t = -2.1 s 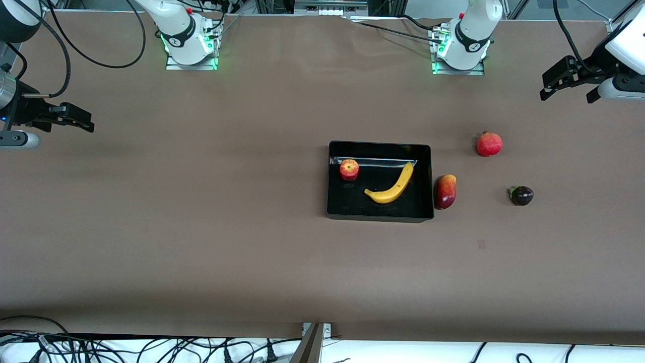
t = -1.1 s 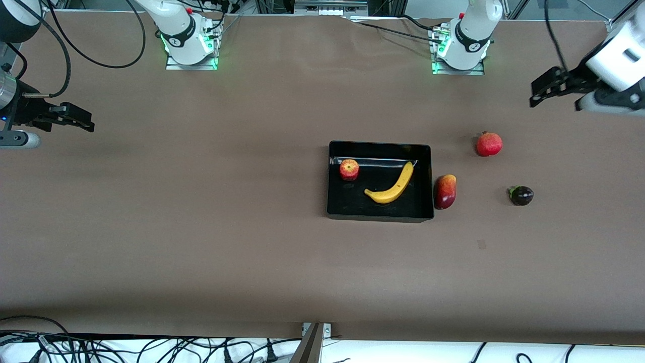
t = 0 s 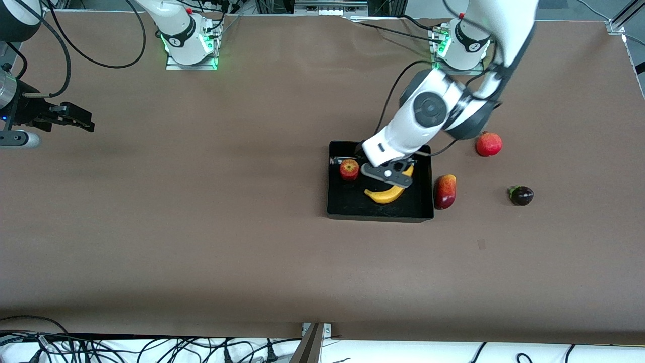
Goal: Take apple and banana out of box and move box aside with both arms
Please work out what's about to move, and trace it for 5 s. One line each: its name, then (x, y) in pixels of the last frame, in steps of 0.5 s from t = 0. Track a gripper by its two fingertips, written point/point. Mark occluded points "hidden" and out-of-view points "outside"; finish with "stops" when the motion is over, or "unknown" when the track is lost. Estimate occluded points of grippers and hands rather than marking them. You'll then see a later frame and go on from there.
small red apple: (349, 169) hidden hidden hidden hidden (450, 185) (456, 185) (464, 185) (471, 185) stops
robot's left gripper: (362, 159)/(390, 168) (342, 165)/(367, 174) (337, 165)/(362, 174) (341, 169)/(362, 176) (353, 173)/(371, 179) (421, 176)/(443, 183) (476, 182)/(495, 189) (462, 183)/(479, 190) (462, 184)/(485, 192) (454, 170)/(481, 183) (398, 170)/(424, 183)

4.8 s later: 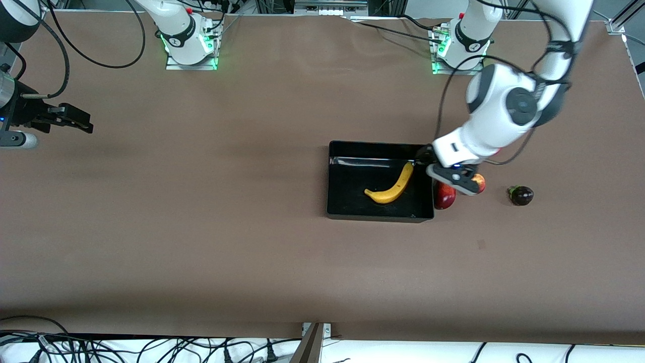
yellow banana: (392, 187) (392, 187) (392, 187) (392, 187) (392, 187) (390, 186) (386, 184) (400, 182) (430, 185) (472, 203) (488, 236)
robot's left gripper: (420, 167)/(447, 181) (388, 170)/(413, 183) (383, 165)/(405, 180) (387, 169)/(409, 183) (387, 171)/(409, 184) (387, 172)/(404, 182) (390, 177)/(398, 182) (397, 178)/(406, 183) (436, 170)/(446, 175) (491, 193)/(500, 198) (490, 228)/(500, 233)
robot's right gripper: (51, 129)/(90, 129) (51, 129)/(89, 130) (51, 129)/(89, 130) (51, 129)/(89, 130) (51, 129)/(89, 130) (51, 129)/(89, 130) (52, 129)/(90, 130) (60, 129)/(98, 128) (123, 154)/(158, 152) (236, 175)/(266, 178) (312, 173)/(338, 178)

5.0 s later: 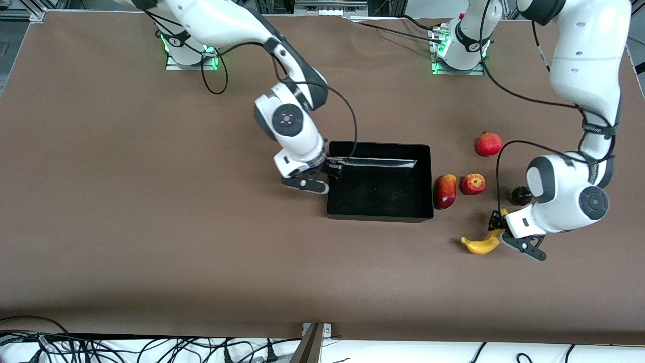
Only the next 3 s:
black rectangular box: (380, 181) (372, 185) (341, 203) (240, 196) (204, 186) (187, 181) (187, 181)
robot's left gripper: (490, 228)/(500, 233) (485, 235)/(504, 245) (528, 186)/(563, 200) (550, 97)/(594, 104) (543, 98)/(587, 102) (543, 97)/(588, 101) (551, 95)/(597, 98)
robot's right gripper: (312, 173)/(338, 178) (321, 182)/(330, 183) (290, 200)/(291, 200) (186, 202)/(187, 202) (140, 189)/(142, 189) (99, 168)/(124, 168) (52, 141)/(89, 140)

